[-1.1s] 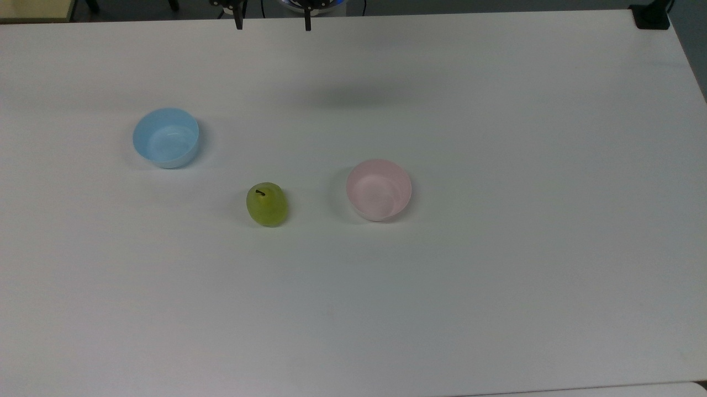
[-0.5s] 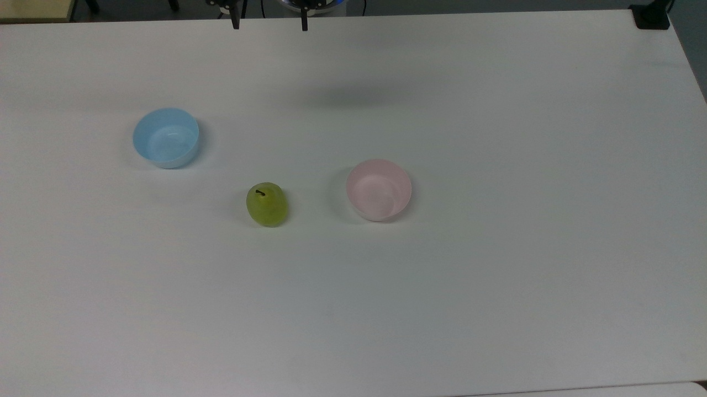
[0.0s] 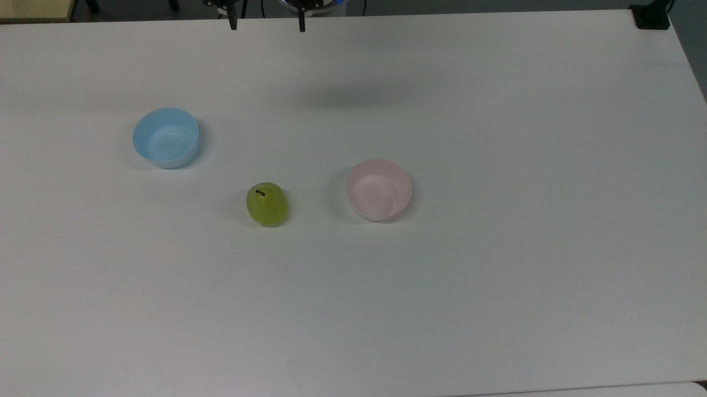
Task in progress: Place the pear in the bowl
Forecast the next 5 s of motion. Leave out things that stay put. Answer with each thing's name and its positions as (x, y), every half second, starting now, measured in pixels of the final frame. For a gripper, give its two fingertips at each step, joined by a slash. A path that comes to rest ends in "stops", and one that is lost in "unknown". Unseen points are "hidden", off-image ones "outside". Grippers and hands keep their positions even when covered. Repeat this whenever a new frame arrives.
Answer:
green pear: (267, 204) (267, 204) (267, 204) (267, 204) (267, 204) (265, 204) (260, 205) (294, 188) (347, 178) (381, 182) (381, 193)
gripper: (237, 25)/(299, 26) (218, 53)/(279, 54) (224, 128)/(282, 128) (230, 179)/(282, 174) (228, 195)/(279, 190) (235, 207)/(280, 202) (240, 208)/(275, 204) (272, 187)/(309, 185) (331, 175)/(367, 174) (365, 181)/(400, 179) (366, 192)/(400, 189)

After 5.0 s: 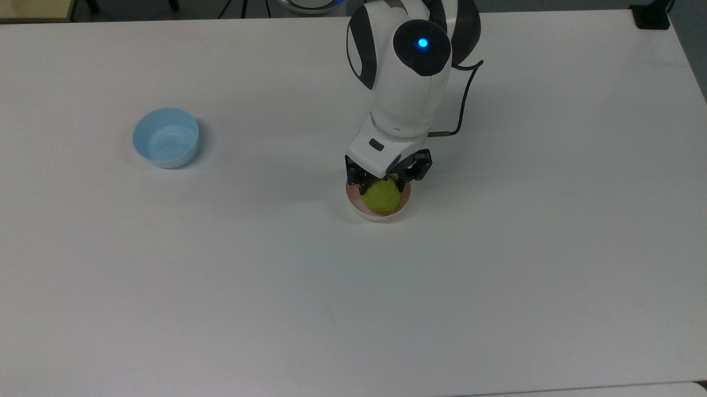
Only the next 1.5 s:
gripper: (366, 192)/(400, 189) (359, 190)/(407, 187) (327, 140)/(382, 140) (267, 48)/(328, 50)

